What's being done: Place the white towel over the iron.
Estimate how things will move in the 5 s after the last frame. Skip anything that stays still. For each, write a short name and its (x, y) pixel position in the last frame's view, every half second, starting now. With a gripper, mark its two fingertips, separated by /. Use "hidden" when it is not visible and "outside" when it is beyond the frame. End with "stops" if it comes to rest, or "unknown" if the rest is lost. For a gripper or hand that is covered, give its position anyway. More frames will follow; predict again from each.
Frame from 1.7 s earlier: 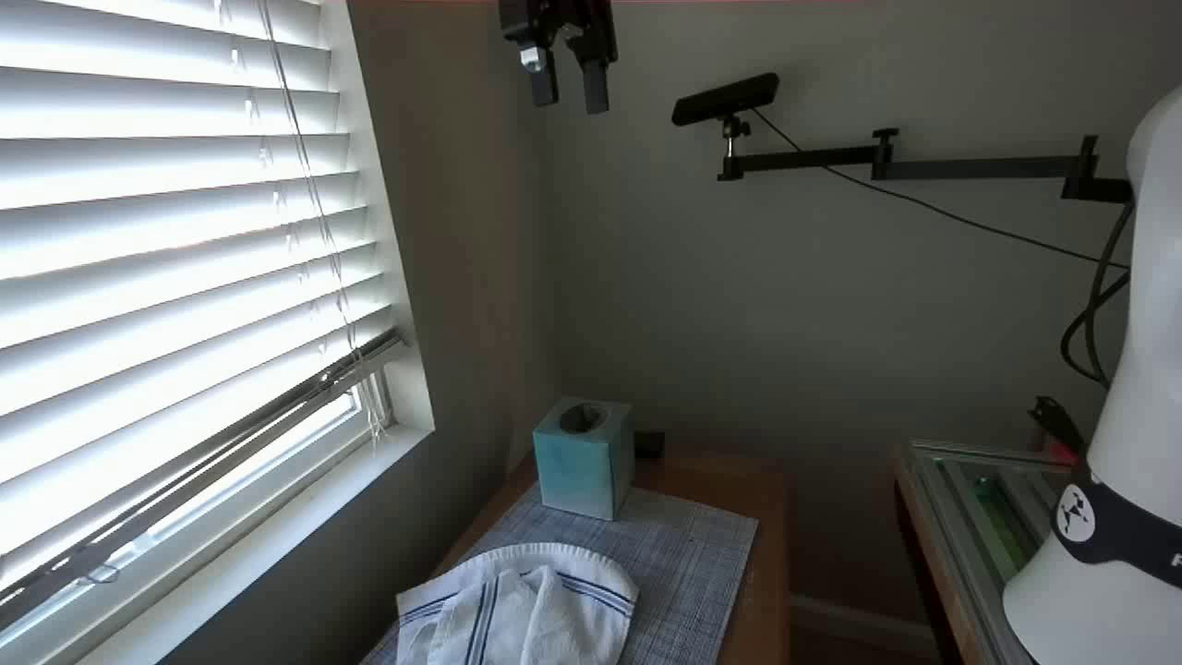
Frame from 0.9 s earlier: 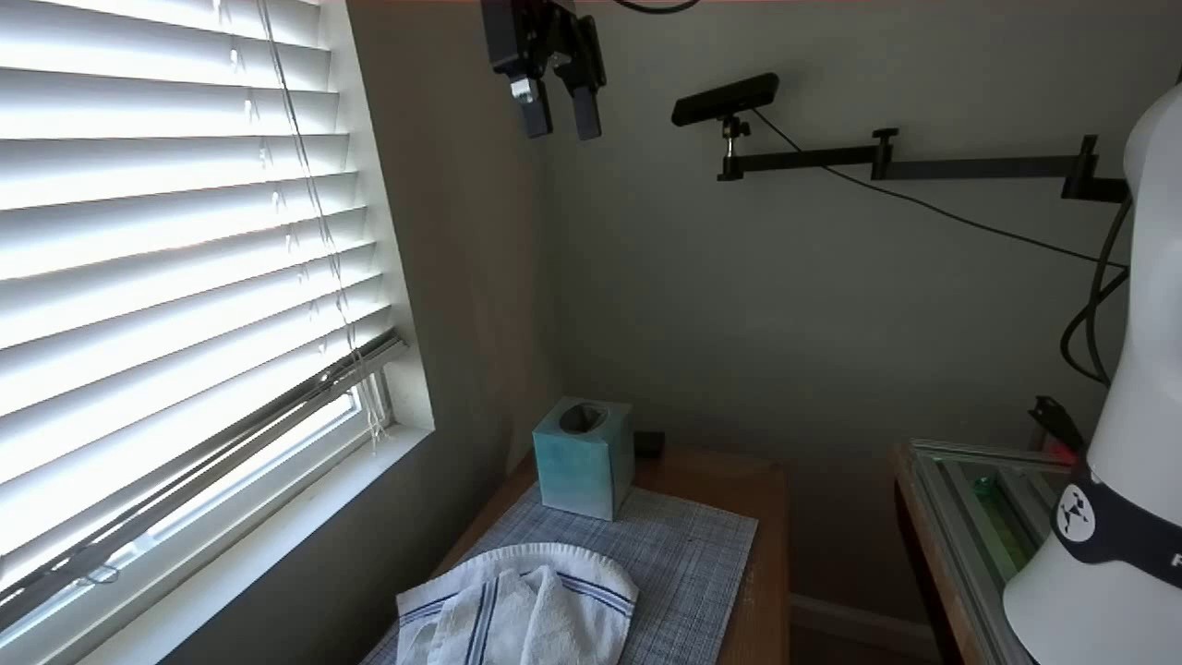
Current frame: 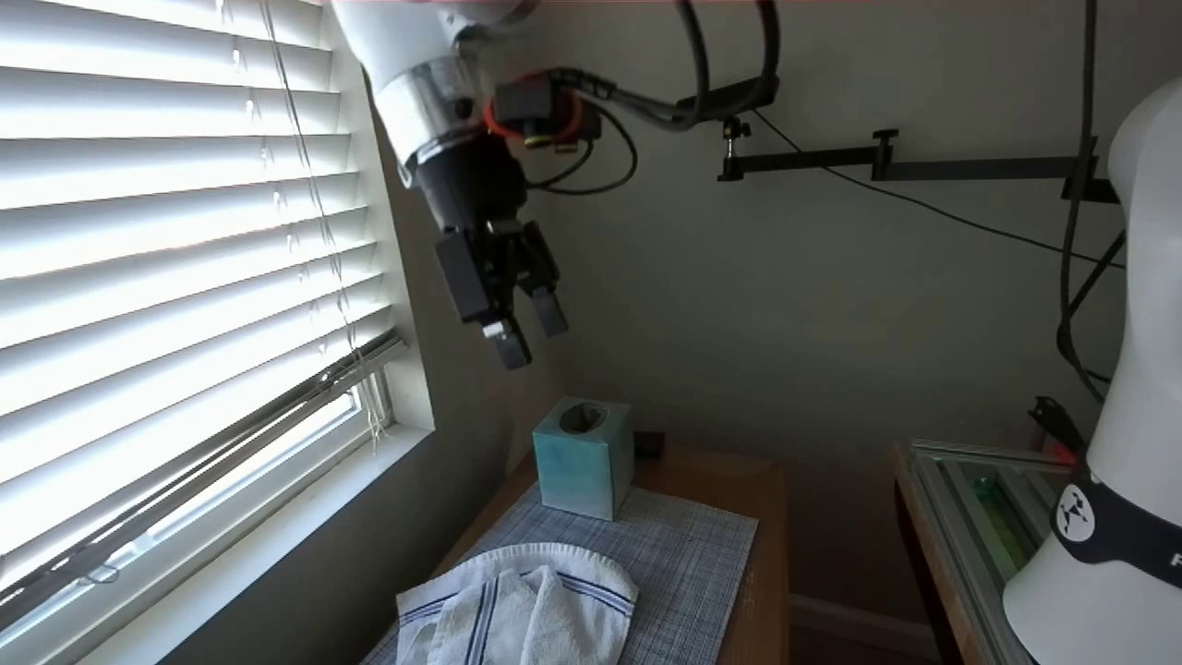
gripper: (559, 331)/(524, 362) (573, 438)/(543, 485) (566, 440)/(535, 486) (544, 513)/(514, 561) (486, 538)/(458, 586) (464, 535)/(434, 584) (453, 554)/(416, 601) (448, 556)/(412, 594) (444, 565)/(411, 599) (443, 566)/(410, 602) (440, 579)/(423, 596)

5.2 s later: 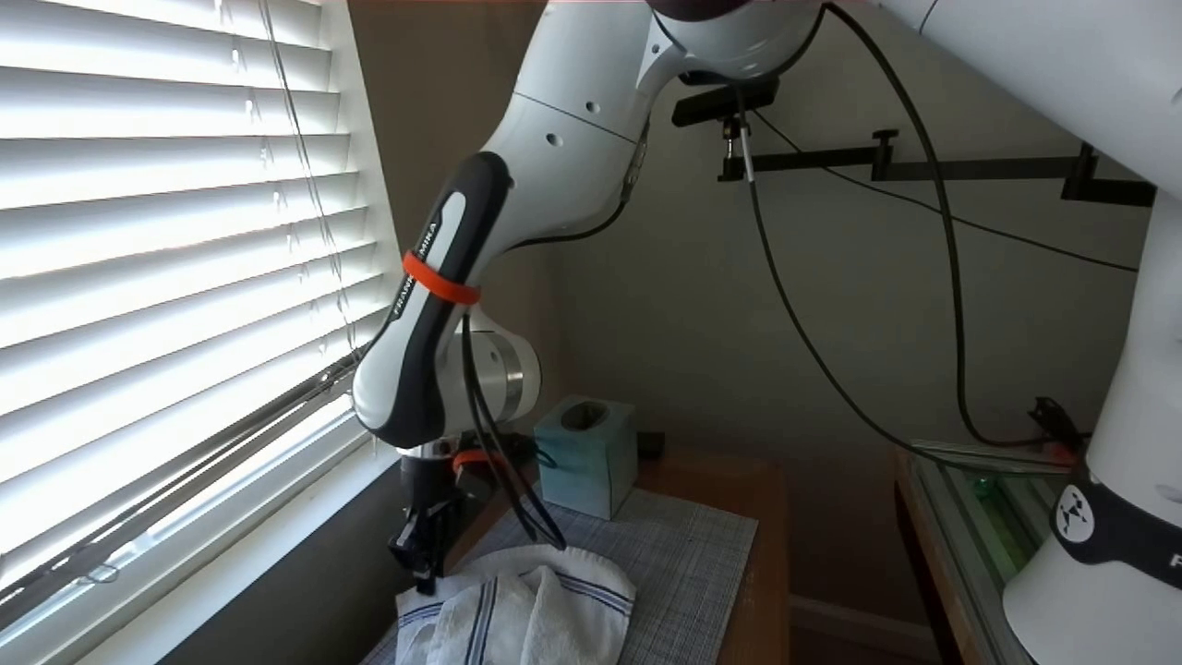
white towel with blue stripes: (517, 615) (511, 608) (511, 588) (518, 567) (512, 547) (469, 516) (363, 456) (257, 396) (162, 404) (84, 530) (61, 610)
gripper: (436, 583)/(429, 590) (422, 576)/(421, 578) (441, 520)/(440, 521) (467, 473)/(466, 474) (460, 392)/(460, 392) (462, 392)/(462, 393) (368, 267)/(368, 267) (231, 36)/(232, 34) outside outside outside

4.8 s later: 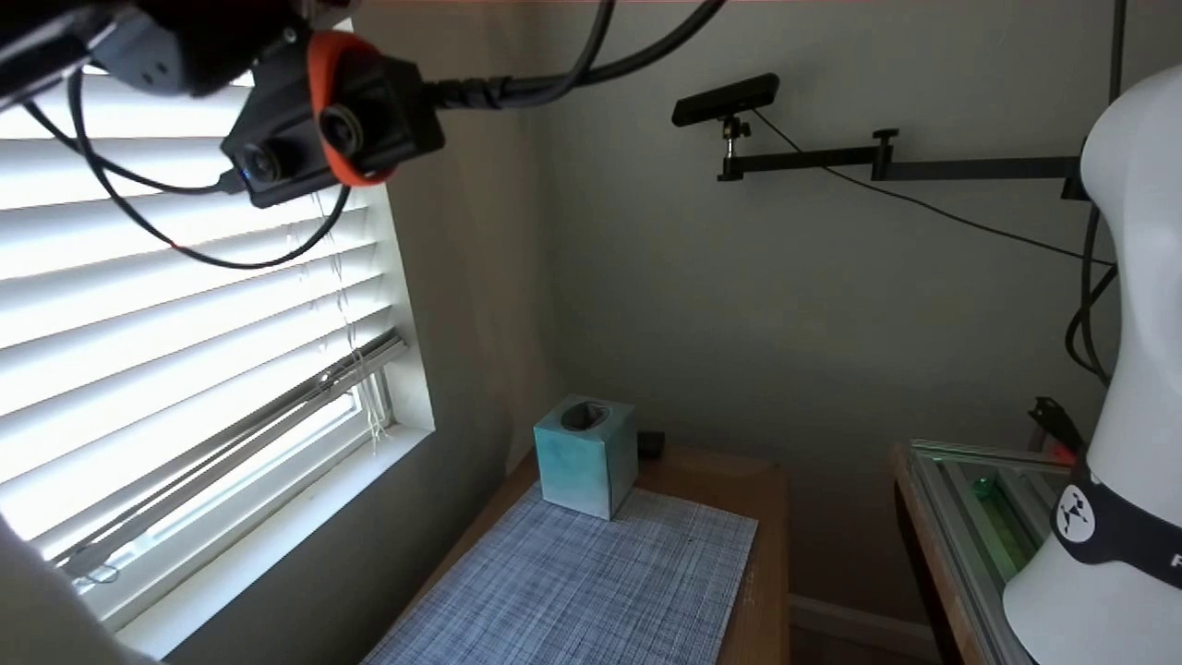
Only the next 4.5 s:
white towel with blue stripes: (37, 619) (96, 596) (170, 576) (331, 577) (401, 598) (429, 616) (443, 626) (374, 647) (295, 659) (295, 659)
gripper: outside outside (126, 479)/(126, 479) (313, 491)/(315, 491) (430, 502)/(433, 503) (467, 525)/(468, 526) (501, 539)/(502, 541) (543, 564)/(551, 576) (504, 503)/(523, 530) unknown

